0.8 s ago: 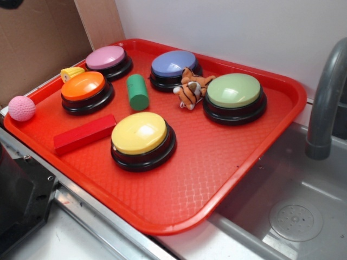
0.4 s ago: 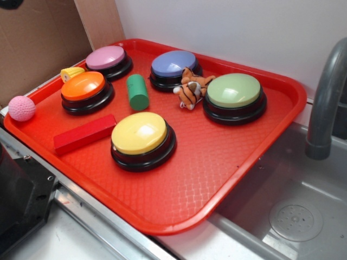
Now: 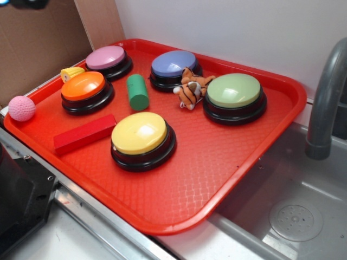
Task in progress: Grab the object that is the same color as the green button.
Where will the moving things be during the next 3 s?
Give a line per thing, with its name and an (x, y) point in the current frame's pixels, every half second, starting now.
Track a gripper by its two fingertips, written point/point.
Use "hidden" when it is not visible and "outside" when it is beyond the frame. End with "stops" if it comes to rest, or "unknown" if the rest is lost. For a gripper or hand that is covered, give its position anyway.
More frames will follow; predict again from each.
green cylinder: (138, 92) (138, 92) (138, 92) (138, 92) (142, 91) (139, 81) (129, 67)
robot's right gripper: (11, 10)/(42, 12) (61, 26)/(100, 22) (100, 73)/(141, 64) (119, 99)/(158, 91) (133, 109)/(167, 99) (134, 105)/(164, 99) (128, 81)/(157, 83)

